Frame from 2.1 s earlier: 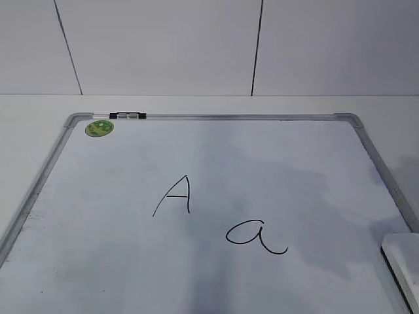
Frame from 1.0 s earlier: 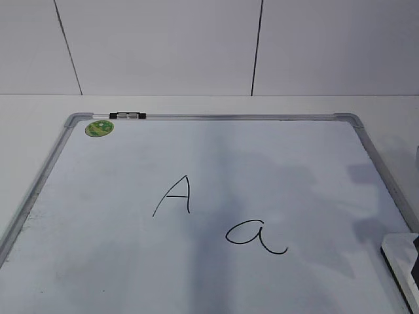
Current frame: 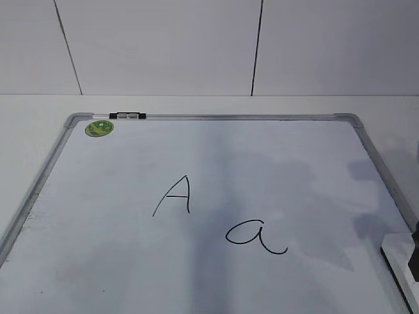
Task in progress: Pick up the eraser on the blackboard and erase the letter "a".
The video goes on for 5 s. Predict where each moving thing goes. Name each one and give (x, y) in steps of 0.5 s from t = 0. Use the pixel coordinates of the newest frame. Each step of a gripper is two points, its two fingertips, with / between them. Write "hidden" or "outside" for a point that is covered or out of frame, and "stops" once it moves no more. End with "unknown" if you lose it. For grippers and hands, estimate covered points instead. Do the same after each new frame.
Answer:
white board eraser: (416, 275) (416, 275) (416, 275) (416, 275) (416, 275) (416, 275) (416, 275) (416, 275) (418, 254) (418, 259) (418, 259)
right gripper: (417, 280)/(418, 276) (410, 287)/(418, 282) (406, 288)/(418, 283) (402, 289)/(418, 283) (401, 290)/(418, 283) (401, 291)/(418, 284) (401, 292)/(418, 284) (401, 292)/(418, 284) (407, 272)/(418, 266) (418, 281)/(418, 276) (418, 282)/(418, 276)

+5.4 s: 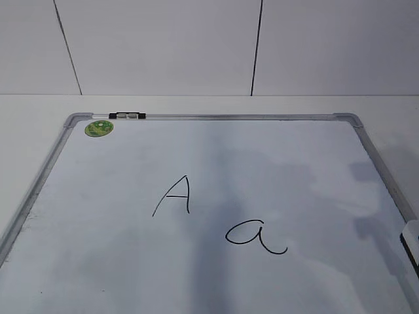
white board eraser: (418, 259) (418, 258) (418, 257) (418, 256) (418, 255) (418, 255) (418, 255) (418, 255) (418, 255) (418, 252) (401, 244)
left gripper: outside outside outside (4, 194)/(0, 194) (24, 191)/(0, 191) (31, 198)/(3, 198) (31, 202)/(7, 202) (31, 203)/(10, 203) (31, 203)/(16, 203) (29, 203)/(22, 203) (29, 203)/(22, 203)
right gripper: (418, 281)/(418, 276) (418, 281)/(418, 275) (418, 279)/(418, 274) (418, 277)/(418, 271) (418, 276)/(418, 271) (418, 276)/(418, 271) (418, 276)/(418, 271) (418, 276)/(418, 271) (418, 276)/(418, 271) (416, 272)/(418, 266) (385, 255)/(412, 244)

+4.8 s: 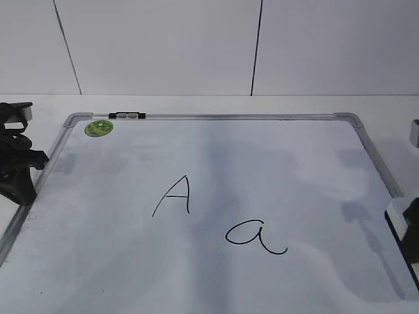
white board eraser: (416, 245) (363, 243) (299, 240) (264, 245) (266, 238) (289, 223) (325, 208) (368, 193) (406, 180) (404, 177) (393, 190)
right gripper: (410, 262)/(418, 254) (334, 244)/(386, 226) (276, 242)/(318, 219) (242, 254)/(282, 223) (244, 247)/(283, 216) (267, 229)/(305, 203) (302, 212)/(342, 189) (343, 196)/(388, 173) (381, 181)/(418, 163) (381, 178)/(418, 168) (368, 191)/(418, 184)

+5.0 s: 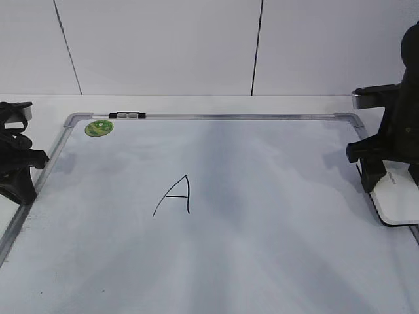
white board eraser: (393, 190) (392, 188) (382, 191) (378, 192) stops
left gripper: (29, 203)/(22, 203) (29, 203)/(22, 203) (29, 203)/(22, 203) (31, 198)/(21, 198) (34, 189)/(20, 189) (26, 158)/(7, 157) outside outside outside outside outside
right gripper: (368, 191)/(418, 184) (368, 190)/(418, 183) (362, 188)/(410, 183) (364, 182)/(411, 178) (371, 173)/(418, 168) (391, 147)/(418, 144) outside outside outside outside outside

